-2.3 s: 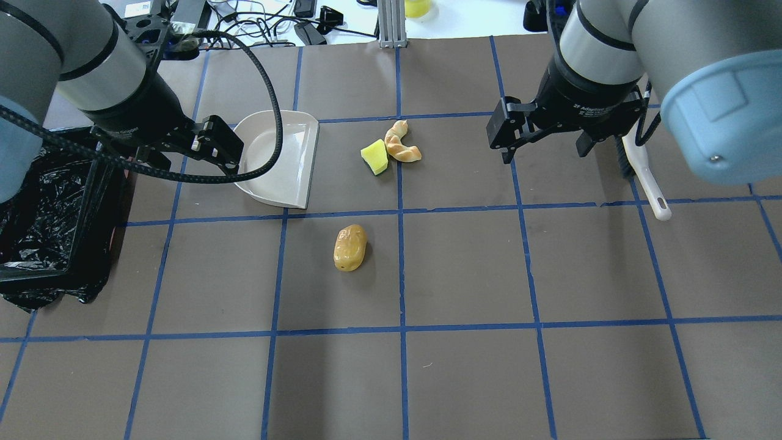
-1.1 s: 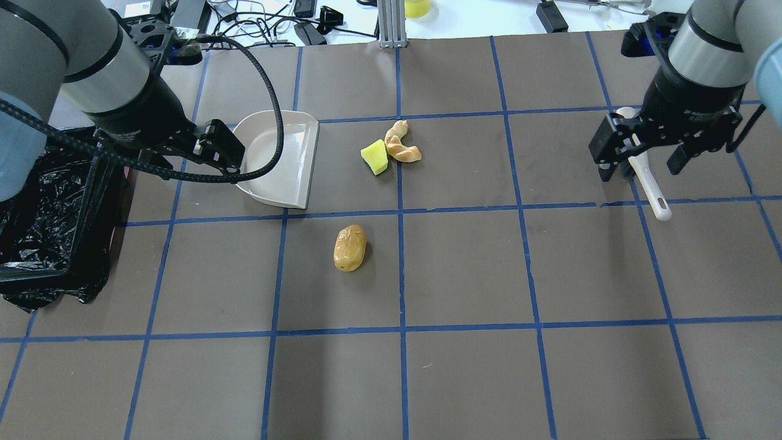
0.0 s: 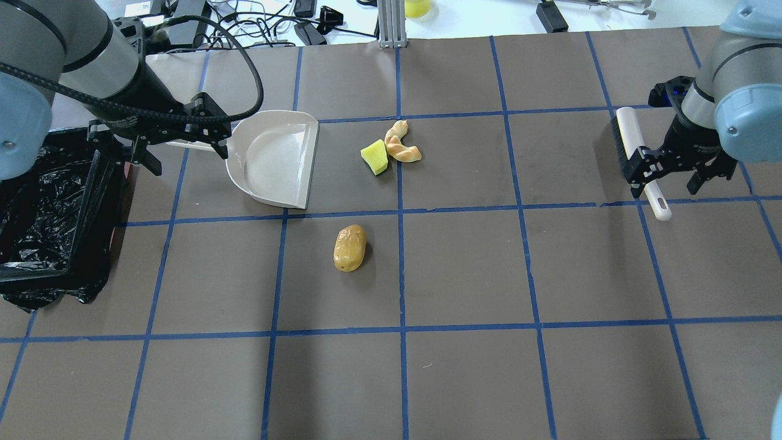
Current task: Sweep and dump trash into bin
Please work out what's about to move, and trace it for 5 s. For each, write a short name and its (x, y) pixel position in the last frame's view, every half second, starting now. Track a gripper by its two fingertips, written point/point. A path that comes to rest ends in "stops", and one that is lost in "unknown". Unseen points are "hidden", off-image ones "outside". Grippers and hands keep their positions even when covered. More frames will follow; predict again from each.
white hand brush: (640, 160) (640, 160) (640, 160) (641, 160) (642, 160) (640, 159) (618, 155) (556, 156) (495, 156) (445, 159) (411, 163)
robot's left gripper: (164, 172)/(224, 156) (119, 163)/(168, 126) (106, 170)/(139, 126) (130, 164)/(145, 120) (161, 162)/(169, 121) (176, 161)/(183, 124) (195, 165)/(200, 129) (200, 161)/(205, 126) (201, 166)/(206, 131) (204, 157)/(206, 140) (205, 150)/(207, 137)
robot's right gripper: (636, 195)/(688, 192) (639, 200)/(690, 198) (641, 204)/(690, 202) (639, 205)/(685, 204) (647, 209)/(670, 209) (651, 210)/(665, 210) (636, 202)/(650, 201) (561, 204)/(576, 202) (487, 205)/(501, 202) (445, 206)/(459, 204) (417, 215)/(430, 213)

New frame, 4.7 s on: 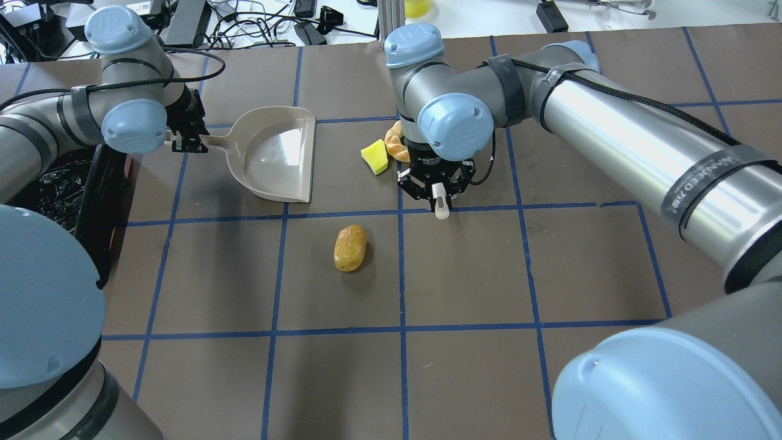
white hand brush: (430, 160) (402, 164) (377, 168) (353, 169) (328, 171) (305, 172) (296, 169) (288, 164) (281, 160) (276, 157) (283, 136)
yellow sponge piece: (374, 156) (366, 157) (349, 161) hidden hidden hidden hidden hidden hidden hidden (302, 155)
robot's right gripper: (436, 209)/(450, 208) (407, 215)/(420, 213) (380, 220)/(393, 218) (352, 221)/(364, 221) (326, 224)/(339, 224) (305, 223)/(318, 223) (293, 221)/(305, 222) (280, 216)/(293, 218) (267, 206)/(281, 209) (260, 201)/(273, 205) (273, 183)/(286, 187)

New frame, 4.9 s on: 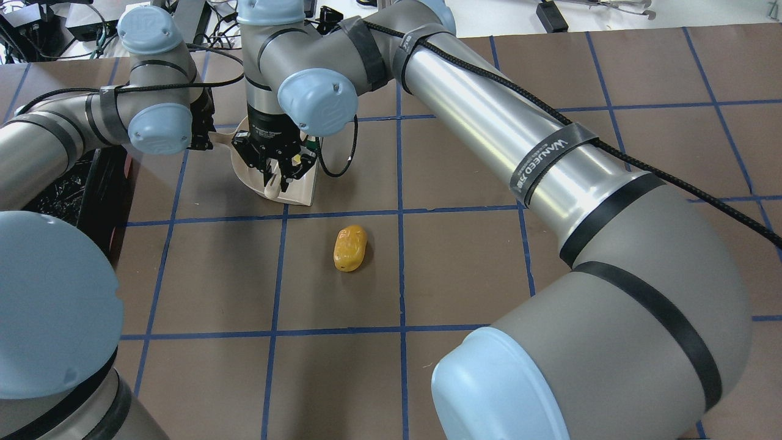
beige dustpan: (265, 154) (265, 154) (265, 154) (265, 155) (265, 156) (265, 156) (264, 166) (263, 179) (261, 191) (256, 206) (251, 221)
white hand brush: (282, 137) (284, 128) (277, 134) (277, 139) (288, 142) (305, 146) (340, 157) (379, 171) (416, 185) (413, 222) (409, 260)
yellow sponge piece: (302, 155) (301, 155) hidden hidden hidden (282, 163) (281, 172) (280, 185) (278, 197) (274, 212) (269, 227)
toy croissant: hidden hidden (301, 136) hidden hidden (296, 139) (295, 149) (294, 161) (293, 173) (288, 187) (282, 201)
robot's left gripper: (209, 149)/(211, 136) (209, 149)/(212, 136) (210, 150)/(213, 138) (210, 150)/(213, 138) (210, 151)/(213, 138) (210, 151)/(213, 139) (209, 153)/(211, 140) (203, 157)/(206, 144) (201, 188)/(205, 175) (196, 223)/(200, 209) (183, 232)/(187, 217)
robot's right gripper: (271, 185)/(284, 189) (274, 178)/(288, 182) (250, 180)/(264, 186) (261, 187)/(275, 190) (299, 196)/(313, 196) (316, 195)/(329, 193) (348, 187)/(361, 184) (391, 202)/(404, 198) (440, 242)/(454, 237) (461, 292)/(478, 289) (431, 333)/(448, 334)

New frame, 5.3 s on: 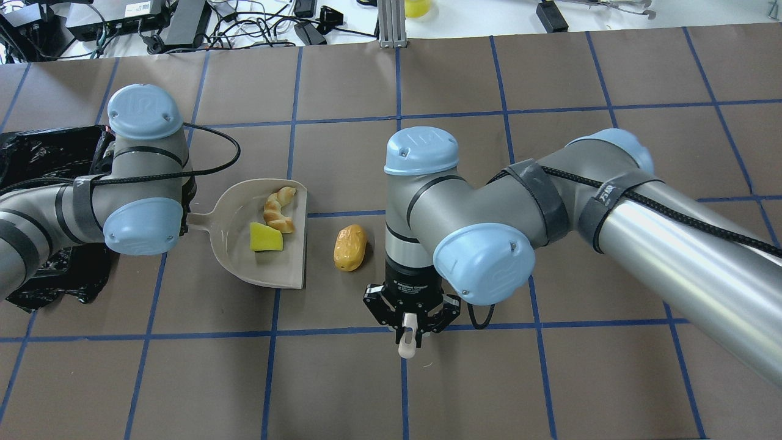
beige dustpan: (247, 231) (255, 229) (255, 228) (254, 226) (256, 209) (257, 192) (259, 175) (204, 166) (147, 156) (95, 152) (62, 163)
white hand brush: (407, 286) (356, 278) (295, 259) (270, 242) (337, 219) (406, 195) (474, 171) (530, 157) (585, 143) (628, 134) (630, 142)
yellow sponge piece: (265, 237) (273, 235) (268, 236) (242, 236) (246, 220) (251, 203) (255, 186) (200, 177) (143, 168) (98, 161) hidden
toy croissant: (279, 210) (285, 207) hidden hidden hidden hidden (283, 147) (232, 136) (179, 125) (127, 119) (85, 134)
golden-brown toy potato: (351, 248) hidden hidden hidden hidden hidden (282, 163) (226, 154) (167, 145) (112, 141) (73, 154)
robot's left gripper: (183, 232)/(185, 217) (192, 233)/(194, 219) (193, 233)/(194, 218) (192, 231)/(194, 216) (192, 230)/(194, 215) (207, 221)/(208, 206) (198, 189)/(199, 174) (151, 161)/(153, 146) (90, 153)/(93, 137) (18, 163)/(23, 146) outside
robot's right gripper: (402, 341)/(418, 343) (356, 335)/(372, 337) (302, 311)/(316, 313) (276, 292)/(291, 293) (307, 287)/(321, 286) (364, 264)/(379, 261) (479, 231)/(495, 228) (580, 195)/(596, 193) (621, 179)/(636, 178) (647, 187)/(661, 186) (652, 202)/(666, 201)

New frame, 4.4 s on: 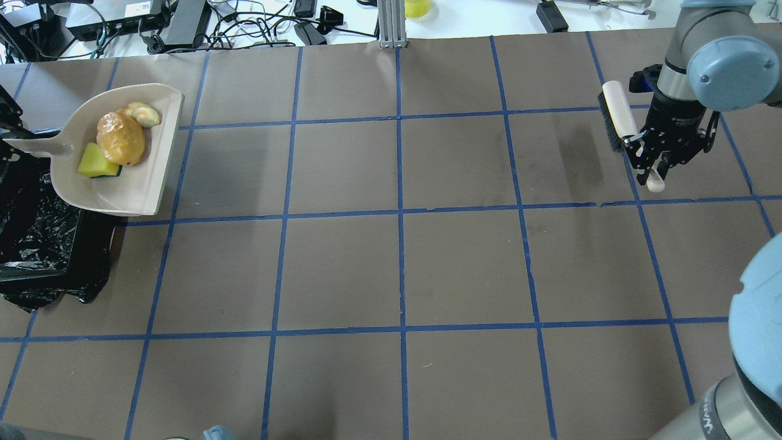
beige dustpan: (103, 149) (69, 160) (36, 172) (3, 183) (2, 172) (2, 161) (2, 150) (2, 139) (5, 129) (14, 119) (58, 119)
white hand brush: (628, 132) (630, 141) (632, 149) (634, 157) stops
yellow sponge piece: (98, 161) hidden hidden hidden hidden hidden hidden hidden (35, 185) stops
toy croissant: (137, 116) (94, 131) (51, 145) (8, 160) (11, 156) (14, 152) (24, 156) (52, 183) (71, 202) stops
golden-brown toy potato: (121, 138) (81, 151) (42, 165) (2, 178) (11, 206) (22, 233) (29, 254) stops
robot's left gripper: (32, 162)/(36, 145) outside outside outside outside outside outside outside outside outside outside
robot's right gripper: (643, 183)/(657, 182) (652, 200)/(666, 199) (652, 204)/(666, 203) (650, 209)/(664, 207) (649, 210)/(663, 209) (649, 211)/(662, 209) (647, 209)/(664, 208) (636, 204)/(681, 199) (655, 165)/(708, 159) (664, 121)/(729, 115) (584, 119)/(656, 115)

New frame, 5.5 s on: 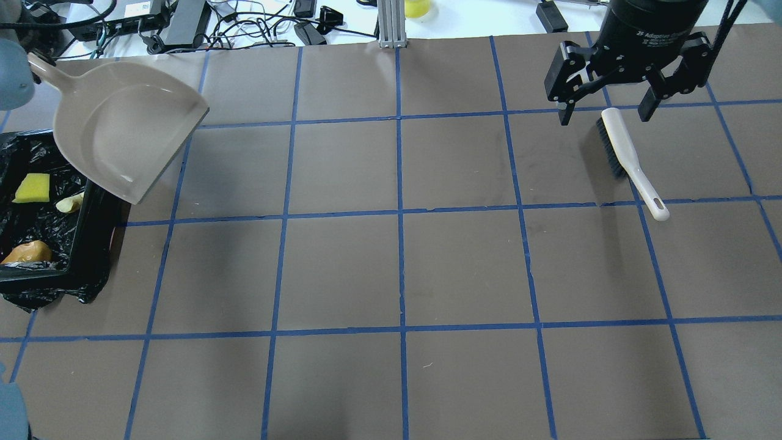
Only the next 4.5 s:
beige dustpan: (117, 122) (193, 126) (228, 133) (260, 142) (265, 146) stops
robot's left gripper: (35, 81)/(48, 66) (120, 107)/(127, 92) (177, 125)/(181, 111) (200, 138)/(204, 125) (207, 144)/(210, 132) (210, 147)/(213, 134) stops
robot's right gripper: (565, 120)/(639, 117) (554, 101)/(625, 99) stops

